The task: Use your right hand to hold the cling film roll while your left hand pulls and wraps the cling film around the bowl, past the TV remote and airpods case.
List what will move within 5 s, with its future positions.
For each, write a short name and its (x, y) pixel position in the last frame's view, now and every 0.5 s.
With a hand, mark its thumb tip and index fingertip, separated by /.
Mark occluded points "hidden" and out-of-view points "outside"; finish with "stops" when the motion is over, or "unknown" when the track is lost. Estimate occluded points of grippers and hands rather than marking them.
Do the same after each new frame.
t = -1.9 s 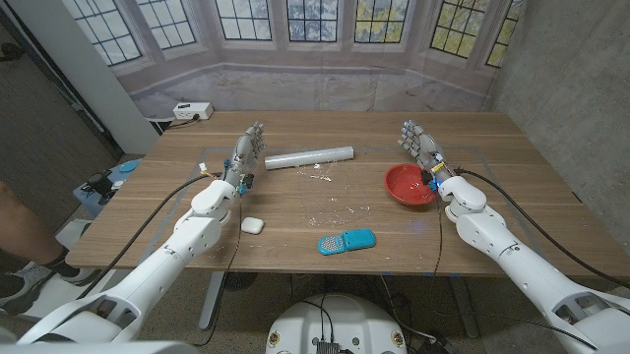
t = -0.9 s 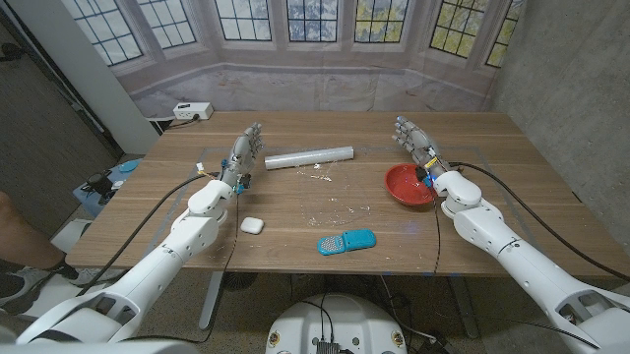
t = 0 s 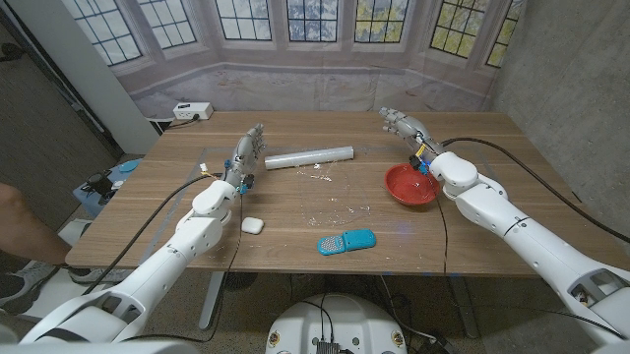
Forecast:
left robot hand: (265, 146)/(260, 125) (265, 146)/(261, 125) (261, 147)/(257, 127) (260, 148)/(256, 128) (259, 149)/(256, 129) (258, 152)/(256, 133) (258, 153)/(256, 134) (258, 153)/(256, 134) (258, 154)/(256, 135) (260, 157)/(256, 137) (261, 158)/(257, 140)
right robot hand: (384, 128)/(381, 109) (374, 123)/(370, 108) (354, 120)/(358, 108) (348, 124)/(350, 109) (342, 128)/(342, 109) (338, 134)/(334, 112) (337, 141)/(330, 117) (338, 148)/(328, 126) (339, 151)/(326, 131) (336, 153)/(324, 134) (334, 155)/(322, 137)

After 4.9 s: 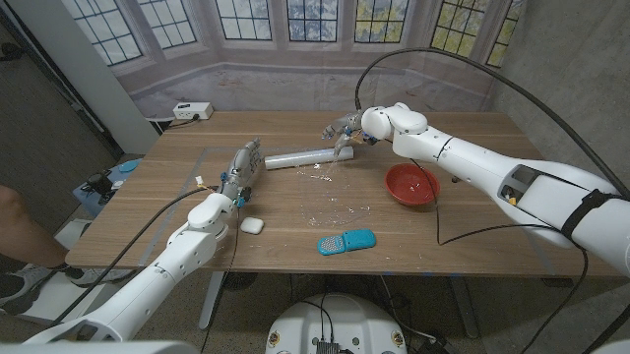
right robot hand: (335, 154)/(322, 137) (333, 156)/(320, 139) (332, 157)/(320, 143) (332, 158)/(321, 145) (333, 159)/(322, 147) (332, 160)/(324, 148) (333, 160)/(325, 148) (333, 161)/(325, 149) (335, 161)/(326, 149) (337, 161)/(328, 149) (338, 159)/(329, 146)

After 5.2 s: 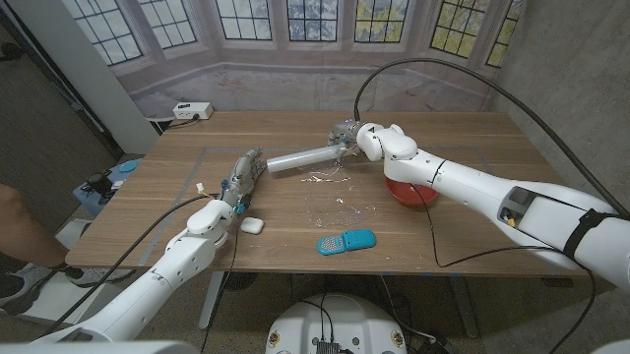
cling film roll: (311, 156) (309, 151) (310, 148) (316, 146) (321, 143) (325, 139) (330, 135) (336, 130) (342, 125) (347, 121) (354, 118)
left robot hand: (265, 166)/(260, 148) (268, 167)/(263, 148) (270, 167)/(265, 148) (272, 166)/(269, 147) (274, 165)/(271, 146) (276, 164)/(272, 146) (278, 163)/(275, 145) (285, 161)/(282, 143) (294, 160)/(293, 142) (301, 158)/(302, 139) (310, 157)/(313, 138)
right robot hand: (339, 157)/(330, 144) (340, 151)/(331, 139) (341, 148)/(333, 135) (345, 146)/(338, 132) (349, 143)/(342, 129) (354, 140)/(347, 127) (358, 138)/(351, 124) (365, 135)/(359, 120) (370, 131)/(366, 116) (375, 127)/(372, 112) (381, 125)/(379, 110)

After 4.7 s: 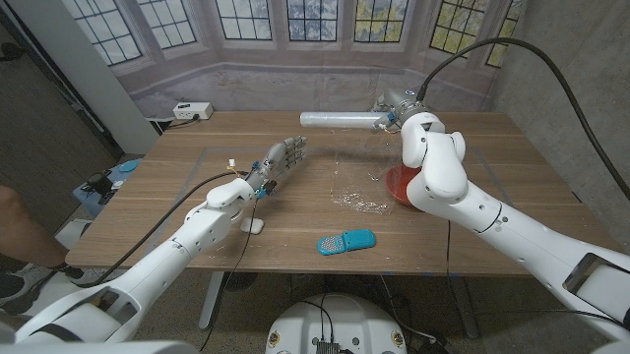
cling film roll: (349, 120) (356, 117) (363, 114) (366, 111) (368, 108) (371, 108) (374, 109) (377, 109) (382, 109) (388, 113) (394, 118)
left robot hand: (303, 156)/(305, 138) (315, 157)/(318, 139) (326, 157)/(331, 140) (334, 159)/(342, 143) (338, 162)/(348, 148) (341, 165)/(351, 153) (345, 168)/(355, 157) stops
right robot hand: (377, 126)/(374, 111) (384, 125)/(382, 109) (392, 124)/(391, 107) (395, 121)/(394, 104) (397, 119)/(396, 102) (400, 120)/(399, 102) (402, 120)/(401, 103) (405, 120)/(405, 103) (408, 119)/(411, 103) (412, 124)/(416, 109) (416, 129)/(422, 114)

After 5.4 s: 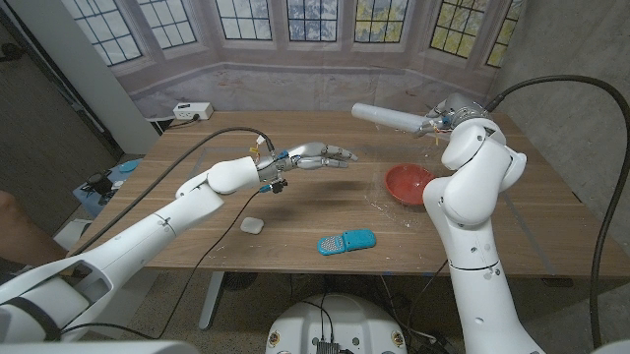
cling film roll: (399, 121) (407, 126) (409, 129) (412, 132) (414, 135) (413, 137) (413, 139) (415, 140) stops
left robot hand: (348, 165)/(357, 158) (346, 165)/(355, 157) (345, 165)/(354, 157) (345, 166)/(355, 158) (347, 168)/(357, 161) (349, 171)/(359, 165) (351, 173)/(359, 171) (352, 176)/(359, 178) (352, 180)/(359, 181) (353, 186)/(363, 182) (356, 191)/(366, 186)
right robot hand: (418, 133)/(426, 118) (423, 137)/(433, 121) (424, 141)/(434, 125) (425, 144)/(437, 129) (427, 148)/(439, 133) (425, 150)/(438, 136) (425, 150)/(437, 137) (426, 151)/(439, 138) (429, 152)/(441, 139) stops

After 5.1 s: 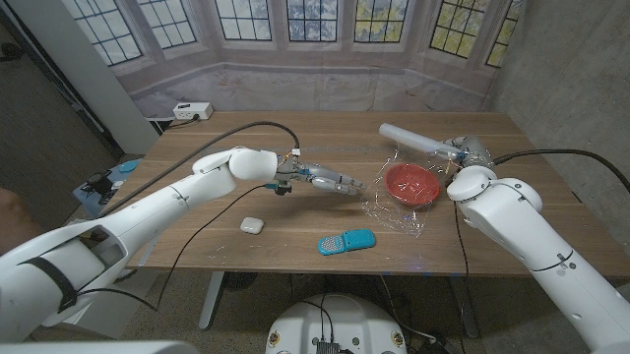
cling film roll: (419, 143) (421, 142) (423, 142) (423, 142) (423, 142) (424, 142) (425, 142) (427, 143) (427, 146) (427, 149) (428, 152)

